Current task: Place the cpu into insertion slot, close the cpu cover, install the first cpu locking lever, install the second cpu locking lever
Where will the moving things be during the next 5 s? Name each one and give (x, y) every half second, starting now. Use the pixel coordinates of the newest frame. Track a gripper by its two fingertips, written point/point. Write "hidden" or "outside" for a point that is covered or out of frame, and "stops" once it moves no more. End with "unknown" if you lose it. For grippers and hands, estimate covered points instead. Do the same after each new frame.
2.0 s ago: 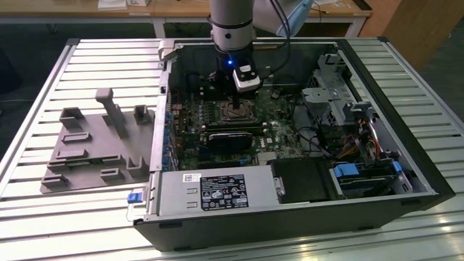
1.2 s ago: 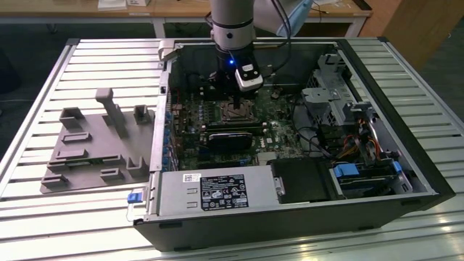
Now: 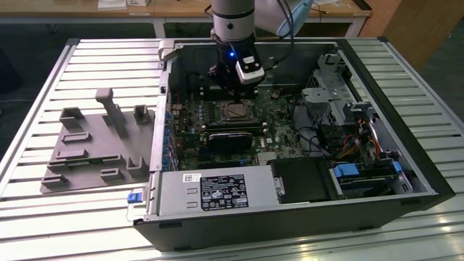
gripper: (238, 104)/(238, 104) (238, 104)/(238, 104) (238, 104)/(238, 104) (238, 105)/(238, 105) (238, 106)/(238, 106) (238, 108)/(238, 108) (239, 110)/(239, 110) (239, 113)/(239, 113) (240, 115)/(240, 115) stops

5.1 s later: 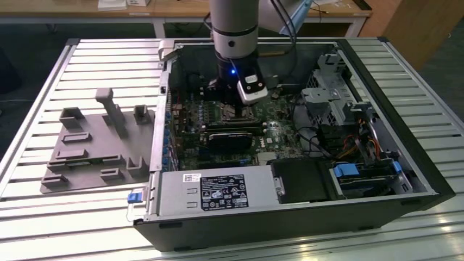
gripper: (239, 118)/(239, 118) (238, 117)/(238, 117) (237, 119)/(237, 119) (236, 119)/(236, 119) (235, 121)/(234, 121) (233, 121)/(233, 121) (232, 122)/(232, 122) (230, 123)/(230, 123) stops

